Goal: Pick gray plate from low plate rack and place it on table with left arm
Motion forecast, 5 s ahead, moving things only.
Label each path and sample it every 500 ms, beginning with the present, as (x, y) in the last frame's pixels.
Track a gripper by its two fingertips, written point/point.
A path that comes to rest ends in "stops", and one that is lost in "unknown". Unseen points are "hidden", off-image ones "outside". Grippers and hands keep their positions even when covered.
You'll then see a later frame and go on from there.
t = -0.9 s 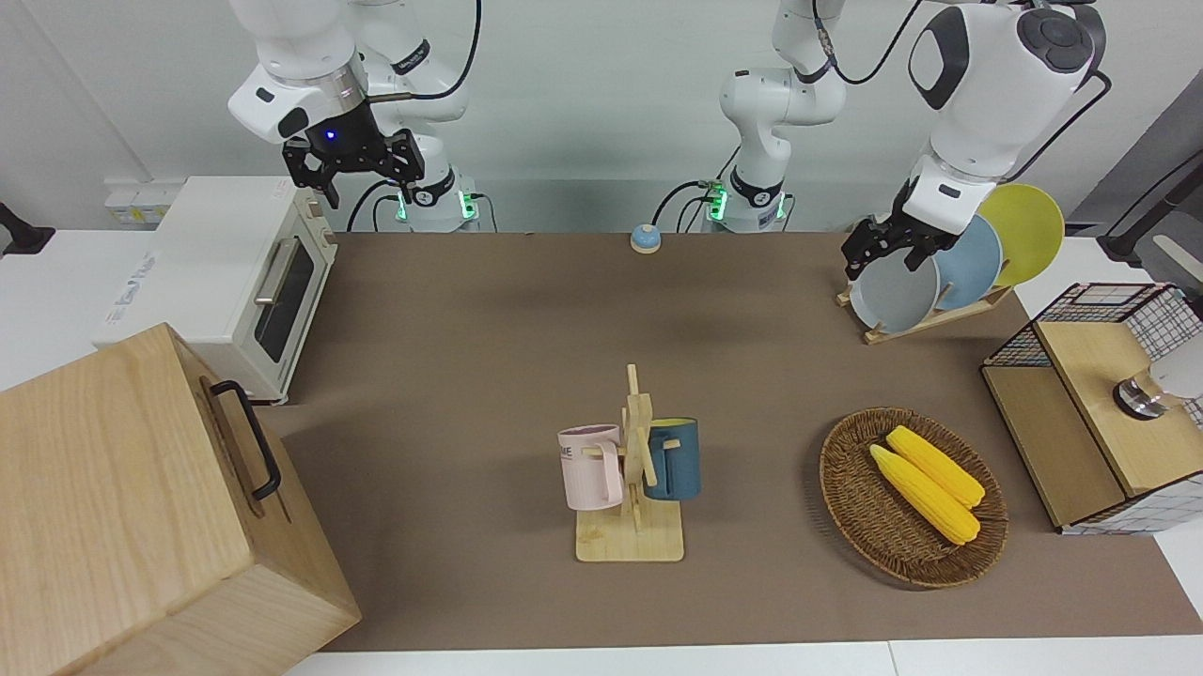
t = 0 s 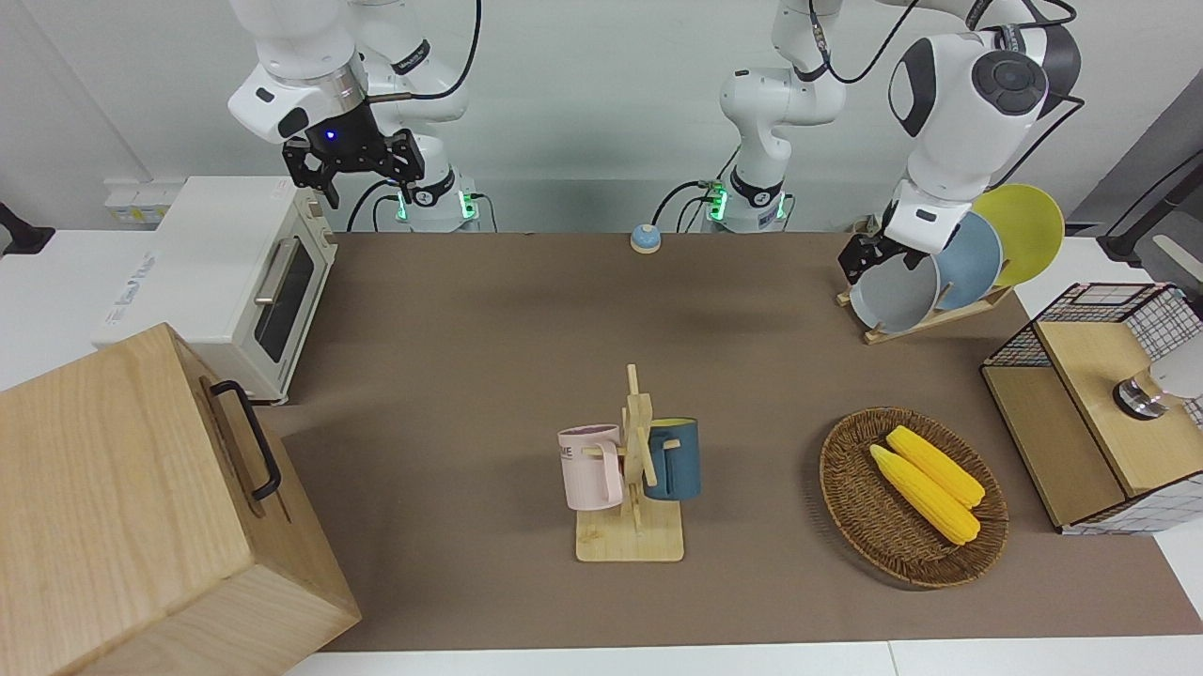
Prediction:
gray plate: (895, 289) (892, 285) (891, 284) (891, 284) (904, 274) (860, 260) (796, 287) (759, 291) (753, 306) (752, 319) (750, 323)
robot's left gripper: (854, 279)/(907, 265) (880, 276)/(936, 261) (901, 280)/(956, 266) (921, 282)/(931, 280) (937, 273)/(945, 271) (899, 257)/(907, 256) (830, 284)/(837, 283) (791, 287)/(797, 286) (783, 290)/(798, 288) (774, 291)/(811, 286) (806, 293)/(854, 286)

